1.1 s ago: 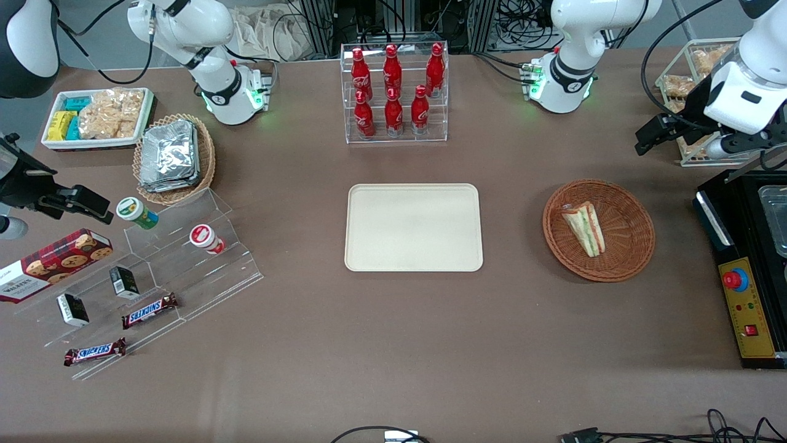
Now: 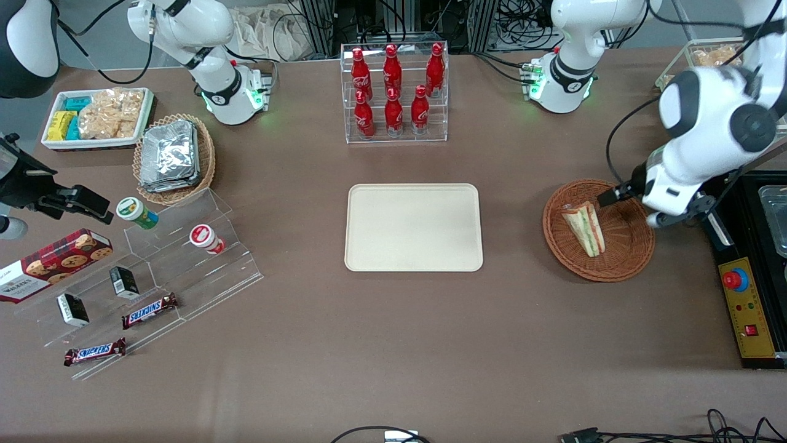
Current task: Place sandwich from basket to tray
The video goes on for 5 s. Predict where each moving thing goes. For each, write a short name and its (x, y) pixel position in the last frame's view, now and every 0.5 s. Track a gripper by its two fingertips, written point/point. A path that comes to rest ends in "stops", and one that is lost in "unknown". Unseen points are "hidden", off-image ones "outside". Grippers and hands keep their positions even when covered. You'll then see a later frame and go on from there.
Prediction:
triangular sandwich: (585, 228) (585, 228) (585, 228) (602, 212) (623, 192) (627, 169) (533, 177) (495, 194) (477, 220) (465, 228) (464, 228)
gripper: (602, 203)/(635, 190) (579, 231)/(608, 218) (571, 231)/(598, 219) (579, 225)/(589, 221) (619, 187)/(626, 184) (630, 157)/(640, 156) (506, 146)/(516, 146) (484, 181)/(493, 181) (469, 210)/(476, 210) (461, 220)/(468, 220) (457, 221)/(475, 220)

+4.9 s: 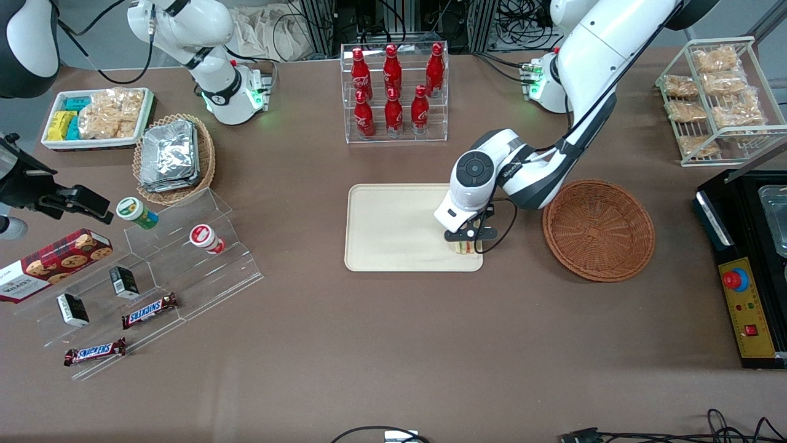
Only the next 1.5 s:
gripper: (458, 221)/(471, 221) (462, 211)/(498, 208) (575, 185)/(620, 181) (643, 175)/(689, 170)

